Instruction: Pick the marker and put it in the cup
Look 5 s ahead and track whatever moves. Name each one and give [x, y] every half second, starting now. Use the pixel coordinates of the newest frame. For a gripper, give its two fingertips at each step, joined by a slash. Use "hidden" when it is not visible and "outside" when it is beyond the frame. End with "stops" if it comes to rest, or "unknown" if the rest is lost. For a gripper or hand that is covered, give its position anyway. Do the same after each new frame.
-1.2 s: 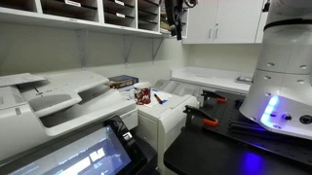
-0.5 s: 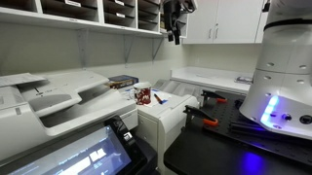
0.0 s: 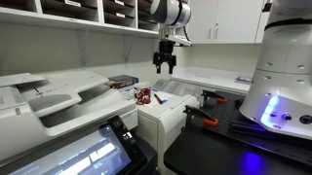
orange marker with black cap: [158, 99] [158, 99] [158, 99] [159, 98] [163, 98] [160, 80] [155, 75] [149, 73] [139, 73] [134, 75] [137, 83]
gripper: [170, 74]/[159, 73] [164, 89]/[152, 90] [162, 95]/[152, 97] [160, 96]/[155, 97] [159, 95]/[158, 96] [154, 77]/[153, 77] [152, 71]/[151, 71] [142, 69]/[141, 69] [129, 68]/[128, 68] [129, 71]/[130, 71] [131, 75]/[132, 75]

